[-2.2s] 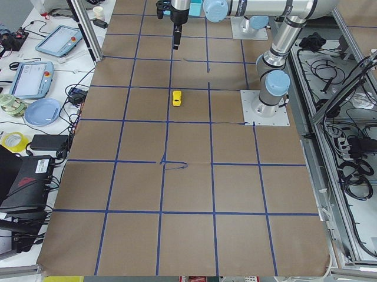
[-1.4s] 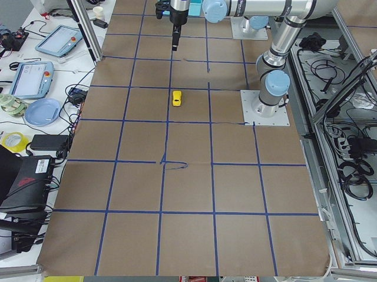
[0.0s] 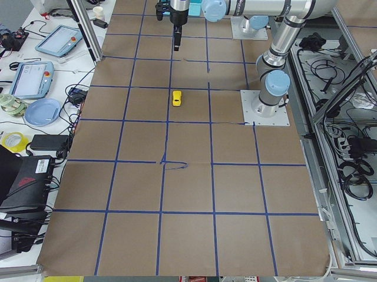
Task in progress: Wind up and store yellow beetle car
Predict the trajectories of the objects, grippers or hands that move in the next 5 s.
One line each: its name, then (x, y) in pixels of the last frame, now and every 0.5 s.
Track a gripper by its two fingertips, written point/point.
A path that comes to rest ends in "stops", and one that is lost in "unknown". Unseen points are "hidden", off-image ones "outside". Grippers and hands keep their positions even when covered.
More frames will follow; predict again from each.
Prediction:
robot's left gripper: (176, 51)/(177, 40) (177, 51)/(177, 39) (178, 52)/(179, 40) (174, 65)/(181, 54) (169, 81)/(181, 73) (166, 88)/(180, 86) (169, 95)/(181, 95) (170, 96)/(181, 96) stops

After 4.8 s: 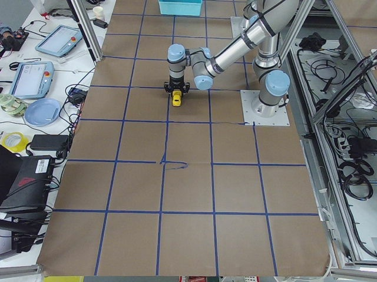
yellow beetle toy car: (177, 98) (177, 98) (177, 98) (177, 98) (176, 101) (176, 106) (177, 113) (177, 119) (177, 121) (177, 122) hidden
robot's left gripper: (172, 96)/(182, 96) (172, 98)/(182, 98) (173, 99)/(182, 99) (174, 99)/(181, 99) (173, 101)/(181, 101) (173, 106)/(180, 106) (174, 113)/(181, 113) (174, 121)/(182, 120) (172, 122)/(183, 122) stops

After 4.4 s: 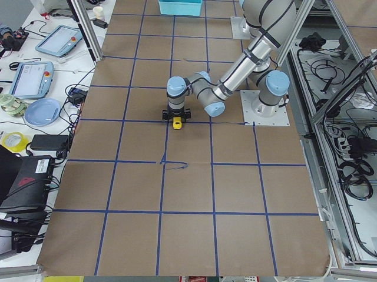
yellow beetle toy car: (177, 122) hidden hidden hidden hidden hidden hidden (174, 20) stops
robot's left gripper: (169, 122)/(184, 121) (169, 122)/(184, 121) (169, 121)/(184, 121) (168, 119)/(183, 117) (163, 94)/(178, 90) (164, 60)/(177, 52) (172, 50)/(178, 39) (177, 45)/(178, 34) (176, 47)/(177, 35) stops
robot's right gripper: outside outside outside outside outside (180, 3)/outside (180, 7)/outside (181, 12)/(171, 8) (179, 16)/(168, 13) (177, 18)/(166, 15) (181, 20)/(170, 18)

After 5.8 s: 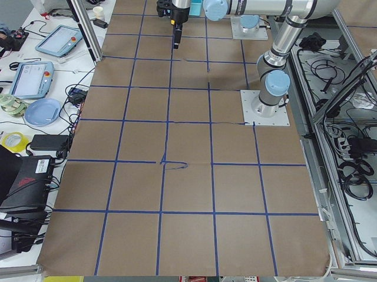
robot's left gripper: (176, 49)/(176, 38) (175, 49)/(176, 37) (175, 49)/(176, 37) (175, 49)/(176, 37) (175, 49)/(176, 38) (175, 48)/(175, 37) (172, 46)/(172, 35) (169, 46)/(169, 34) stops
robot's right gripper: (179, 21)/(173, 21) (174, 8)/(167, 8) outside outside (186, 0)/(180, 0) (186, 2)/(179, 2) outside outside outside outside outside

